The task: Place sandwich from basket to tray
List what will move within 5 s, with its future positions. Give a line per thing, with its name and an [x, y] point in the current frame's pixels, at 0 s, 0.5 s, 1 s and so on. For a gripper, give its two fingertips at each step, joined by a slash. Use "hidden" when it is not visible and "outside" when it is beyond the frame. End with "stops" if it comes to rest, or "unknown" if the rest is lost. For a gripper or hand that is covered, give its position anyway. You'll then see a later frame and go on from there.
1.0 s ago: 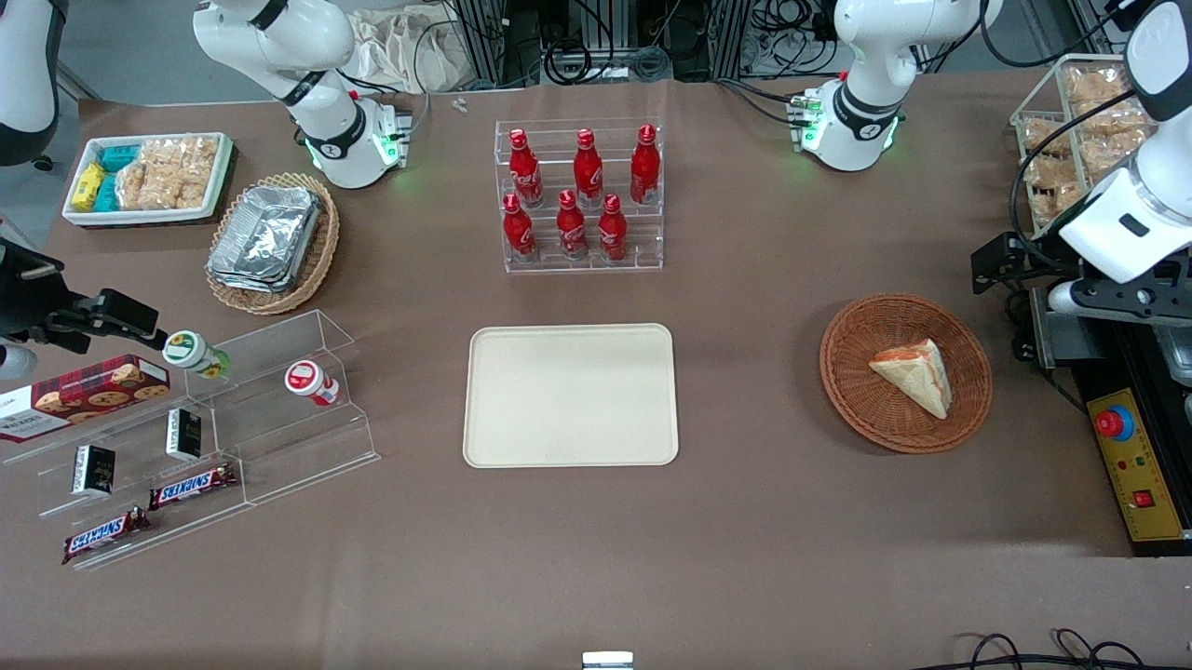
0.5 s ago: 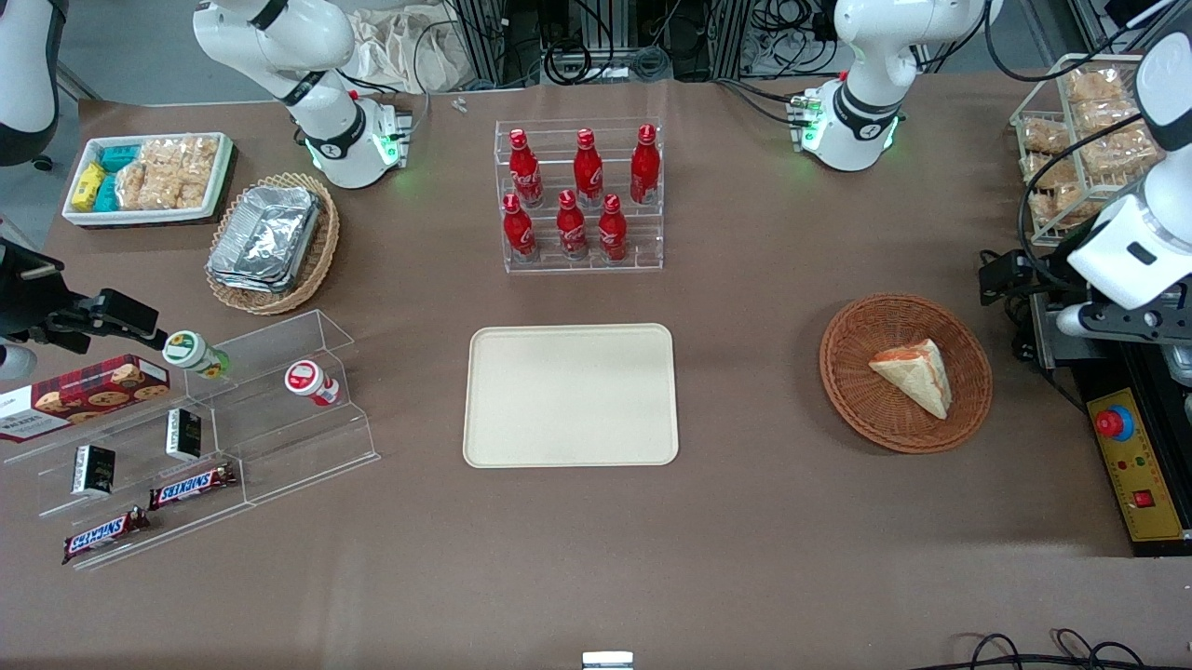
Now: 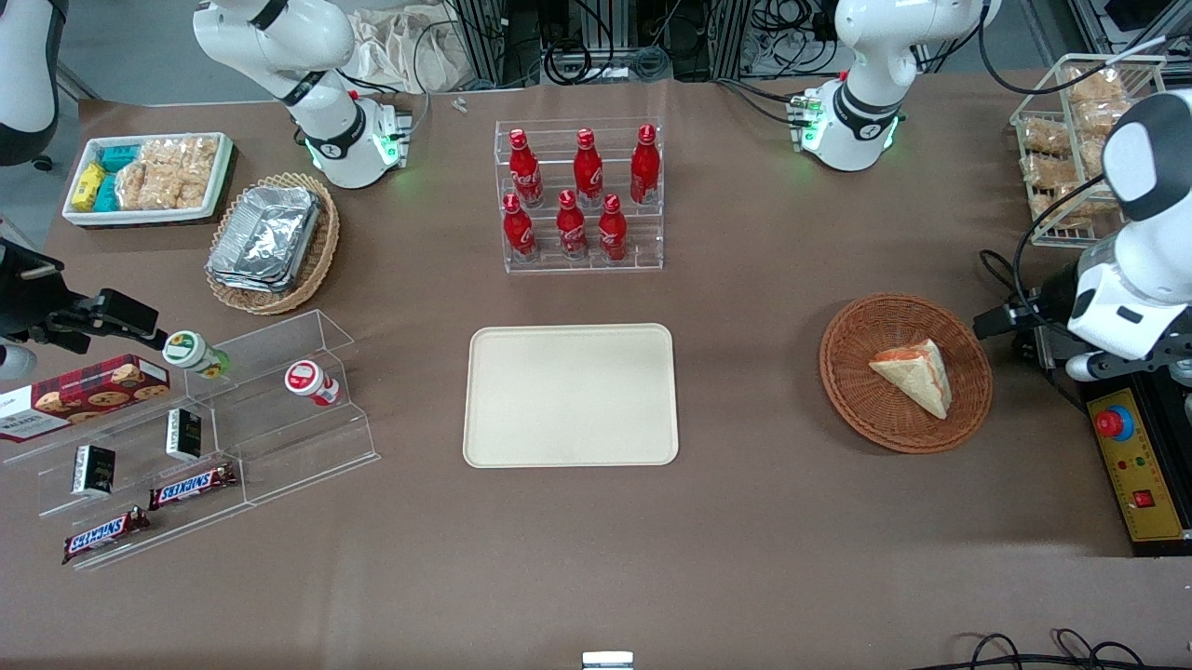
triangular sandwich: [916, 376] [916, 376] [916, 376] [916, 376] [912, 381] [901, 392] [880, 395] [782, 389] [683, 409] [652, 404] [650, 402]
gripper: [979, 335]/[1038, 320] [941, 366]/[981, 336] [925, 369]/[956, 334] [912, 377]/[941, 341] [899, 379]/[923, 347] [889, 388]/[899, 375] [891, 383]/[899, 374] [765, 372]/[775, 365] [658, 387]/[669, 382] [639, 382]/[650, 380] [639, 383]/[655, 382]

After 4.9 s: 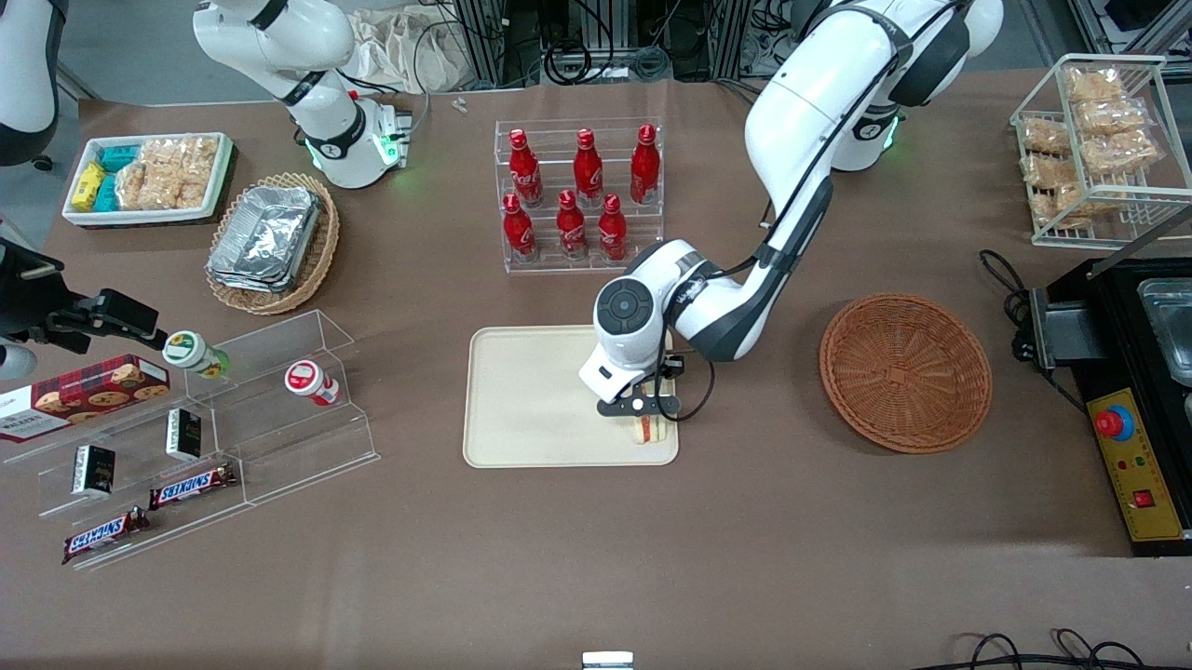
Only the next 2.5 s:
gripper: [641, 382]/[654, 381] [622, 393]/[670, 389] [707, 419]/[766, 400] [821, 413]/[881, 389] [937, 348]/[1003, 340] [971, 318]/[1040, 321]

